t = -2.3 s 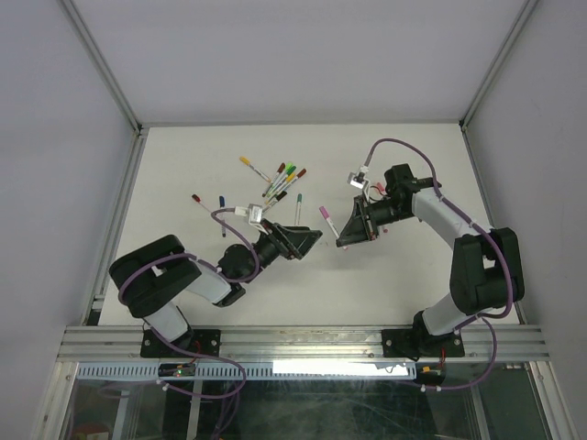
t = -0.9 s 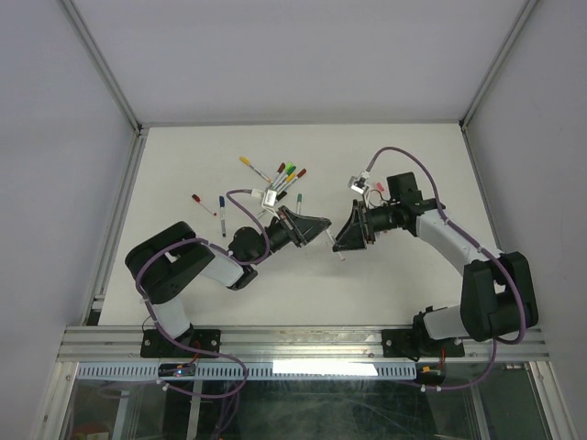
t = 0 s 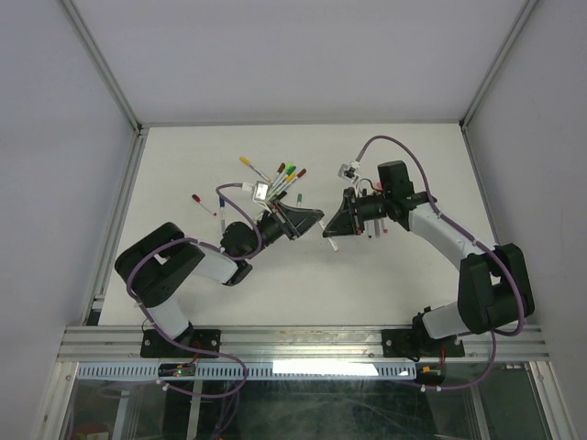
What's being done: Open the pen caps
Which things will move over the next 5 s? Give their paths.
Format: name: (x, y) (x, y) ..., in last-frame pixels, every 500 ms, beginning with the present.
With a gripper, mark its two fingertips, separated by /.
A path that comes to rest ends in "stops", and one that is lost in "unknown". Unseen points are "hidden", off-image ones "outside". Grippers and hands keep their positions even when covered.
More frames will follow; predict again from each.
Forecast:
white marker body with pink end: (327, 233) (324, 241) (338, 243) (357, 232) (362, 229) stops
robot's left gripper: (320, 209)/(321, 209) (272, 159)/(273, 159) (263, 161)/(264, 161) (282, 194)/(283, 194) (293, 205)/(294, 204) (310, 203)/(311, 203) (348, 192)/(350, 192) (355, 192)/(358, 192) (354, 193)/(361, 192) (339, 198)/(353, 197) (304, 201)/(327, 208)
robot's right gripper: (323, 234)/(323, 234) (319, 246)/(319, 246) (341, 237)/(341, 237) (361, 227)/(362, 227) (361, 226)/(367, 226) (359, 220)/(366, 219) (375, 206)/(381, 205) (378, 205)/(383, 205) (379, 205)/(384, 204) (372, 207)/(377, 206) (368, 207)/(372, 205)

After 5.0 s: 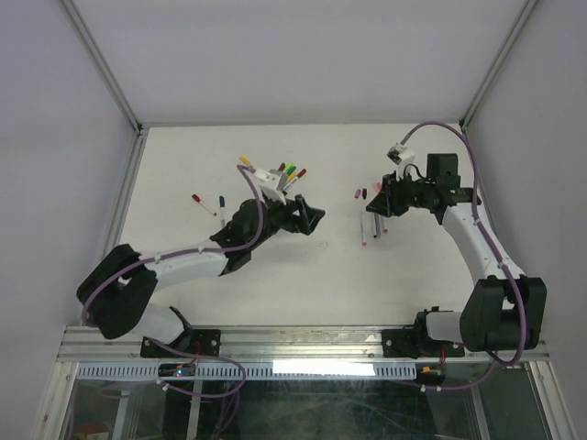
robot's left gripper: (301, 203)/(324, 211) (275, 220)/(300, 229) (273, 225)/(297, 231) (275, 234)/(299, 238) (274, 234)/(302, 237) (274, 236)/(303, 240) (274, 236)/(304, 241) (276, 234)/(306, 239) (282, 231)/(309, 236) (291, 214)/(308, 218) (296, 215)/(305, 217)
robot's right gripper: (367, 207)/(371, 205) (366, 205)/(377, 192) (356, 216)/(367, 196) (356, 221)/(365, 201) stops

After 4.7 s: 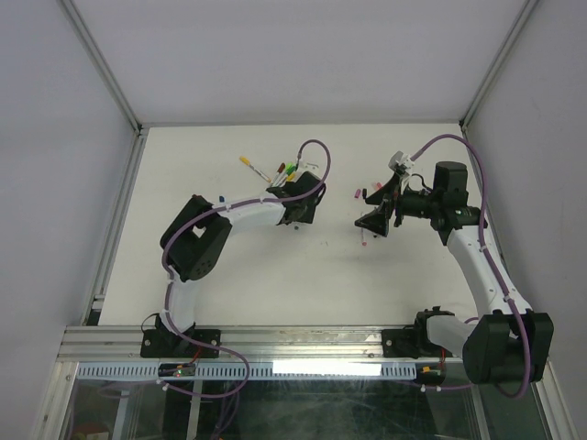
white marker body with green end: (297, 214) (297, 214) (307, 223) (318, 232) (333, 236) (336, 233) (337, 231) (338, 235) (337, 243) (337, 244) (333, 240)
dark green pen cap: hidden hidden hidden (320, 214) hidden (338, 214) (335, 211) (331, 215) (329, 223) (329, 224) (325, 221)
robot's left gripper: (293, 212)/(306, 215) (300, 216)/(302, 217) (300, 226)/(301, 226) (318, 233)/(318, 233) (333, 237)/(334, 237) (334, 236)/(336, 235) (309, 241)/(326, 246) (293, 230)/(305, 245) (312, 219)/(320, 227) (326, 221)/(332, 225) (331, 222)/(332, 223)
robot's right gripper: (356, 221)/(365, 201) (355, 222)/(363, 202) (344, 226)/(354, 222) (329, 225)/(341, 229) (324, 227)/(334, 232) (326, 227)/(327, 227) (324, 224)/(325, 224) (325, 235)/(325, 234) (323, 245)/(323, 244) stops

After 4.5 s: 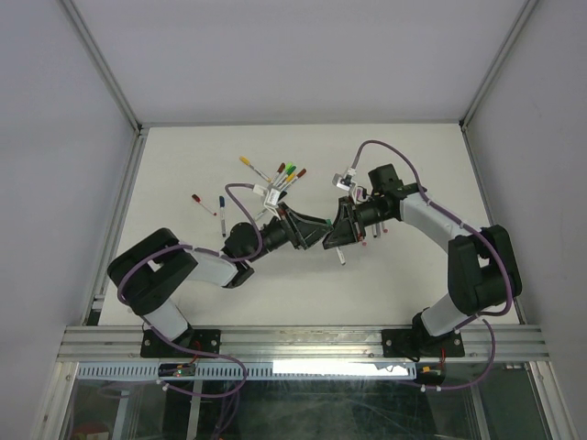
white marker body with green end: (337, 244) (333, 240) (330, 236) (327, 234) (328, 234) (326, 234) (322, 237) (340, 225) (347, 226) (354, 226) (354, 228)
dark green pen cap: (329, 224) (325, 221) (320, 217) (317, 216) hidden hidden hidden hidden hidden hidden hidden
robot's left gripper: (327, 221)/(332, 225) (331, 222)/(332, 222) (319, 211)/(320, 212) (313, 207)/(315, 209) (318, 210)/(320, 212) (317, 204)/(317, 205) (258, 127)/(258, 127) (254, 182)/(254, 181) (253, 199)/(254, 198) (256, 203)/(257, 202) (258, 204)/(259, 204)
robot's right gripper: (323, 245)/(323, 244) (323, 246)/(323, 244) (322, 244)/(320, 238) (320, 239)/(320, 239) (320, 240)/(320, 239) (318, 236)/(318, 235) (314, 244)/(314, 243) (339, 228)/(341, 228) (353, 229)/(355, 229) stops

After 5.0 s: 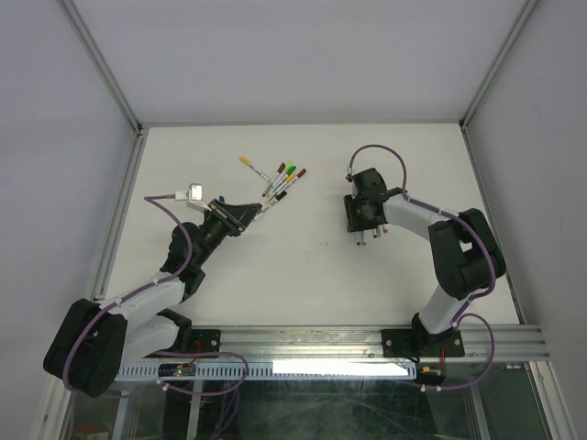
white marker with black cap: (270, 206) (270, 206) hidden hidden hidden hidden hidden (270, 206) (270, 206) (274, 213) (287, 234)
robot's left gripper: (259, 205)/(260, 204) (291, 210)/(292, 210) (322, 207)/(324, 206) (340, 198)/(342, 198) (343, 195)/(349, 194) (341, 192)/(351, 191) (296, 188)/(323, 199) (256, 192)/(284, 201) (254, 204)/(271, 211) (264, 211)/(269, 212) (286, 232)/(287, 232)
robot's right gripper: (349, 229)/(357, 228) (347, 218)/(355, 215) (353, 211)/(359, 207) (364, 203)/(371, 199) (367, 203)/(373, 198) (367, 202)/(373, 198) (362, 209)/(374, 188) (364, 227)/(370, 206) (371, 223)/(380, 203) (371, 224)/(380, 206) (353, 235)/(360, 225)

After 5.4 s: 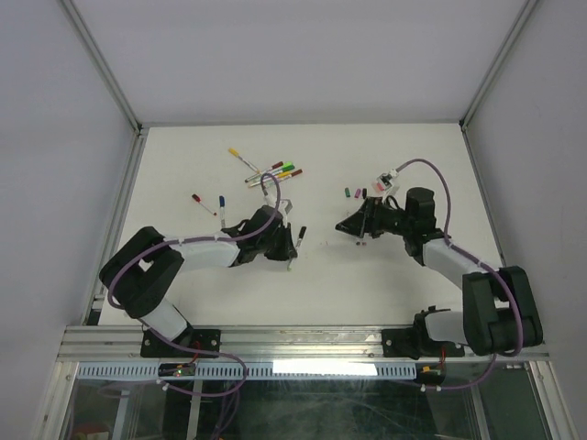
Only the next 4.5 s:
white marker with black cap: (297, 248) (310, 256) (313, 252) (316, 249) (327, 242) (338, 235) (342, 232) (342, 232) (340, 229) (336, 225)
robot's left gripper: (295, 255)/(296, 255) (310, 261)/(311, 261) (314, 258)/(315, 258) (312, 259)/(314, 258) (294, 232)/(306, 242) (309, 201)/(320, 211) (333, 212)/(342, 217) (338, 207)/(339, 208) (330, 200)/(331, 200) (324, 200)/(329, 201)
robot's right gripper: (336, 226)/(347, 224) (311, 242)/(324, 244) (305, 245)/(313, 246) (309, 249)/(309, 249) (322, 236)/(322, 236) (335, 229)/(335, 229) (337, 229)/(337, 229) (337, 229)/(337, 229) (332, 233)/(332, 229) (329, 232)/(329, 231)

